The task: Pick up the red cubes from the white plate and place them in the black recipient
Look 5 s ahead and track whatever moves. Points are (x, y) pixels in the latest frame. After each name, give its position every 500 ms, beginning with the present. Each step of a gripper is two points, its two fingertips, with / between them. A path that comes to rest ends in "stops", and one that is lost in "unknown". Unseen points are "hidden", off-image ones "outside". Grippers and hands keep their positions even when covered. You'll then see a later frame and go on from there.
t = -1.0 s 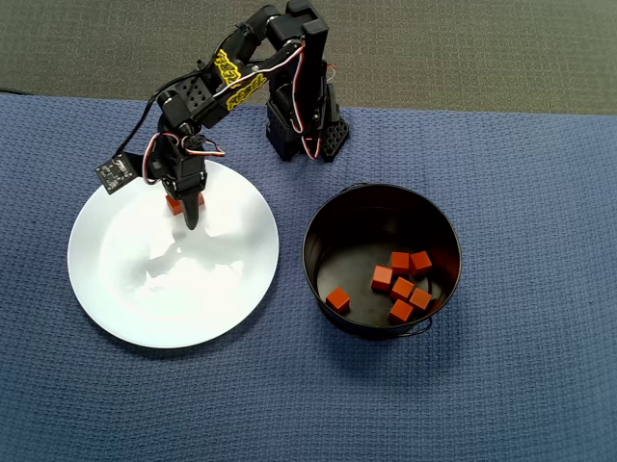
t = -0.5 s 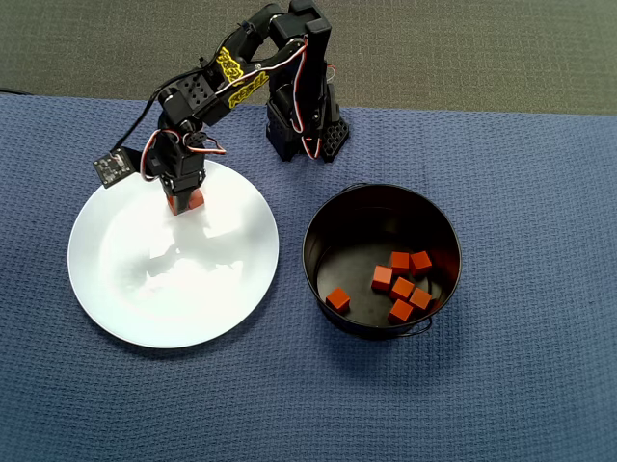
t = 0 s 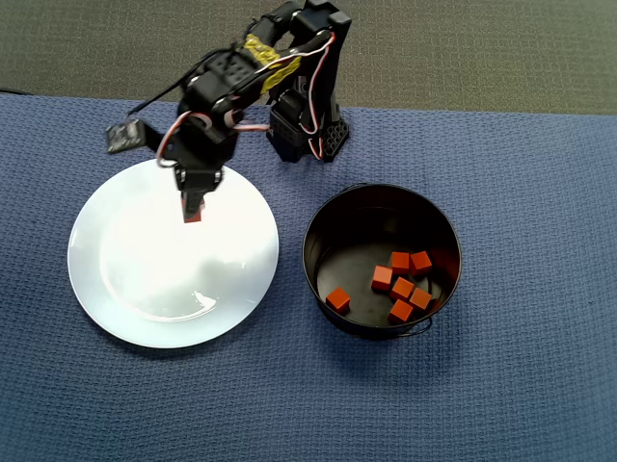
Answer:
red cube: (192, 210) (290, 245) (323, 259) (355, 273) (362, 275) (362, 275) (362, 275) (362, 275) (362, 275) (361, 270) (360, 258)
red cube: hidden (193, 196) hidden hidden (193, 196) (193, 196) (193, 197) (205, 211) (281, 254) (373, 292) (389, 301)
gripper: (184, 205)/(185, 208) (285, 238)/(285, 241) (287, 229)/(310, 264) (162, 205)/(186, 239) (169, 199)/(192, 232) (177, 198)/(198, 227) (183, 197)/(188, 206) (196, 206)/(197, 209) (276, 255)/(276, 257) (316, 246)/(340, 276) (249, 213)/(248, 220)

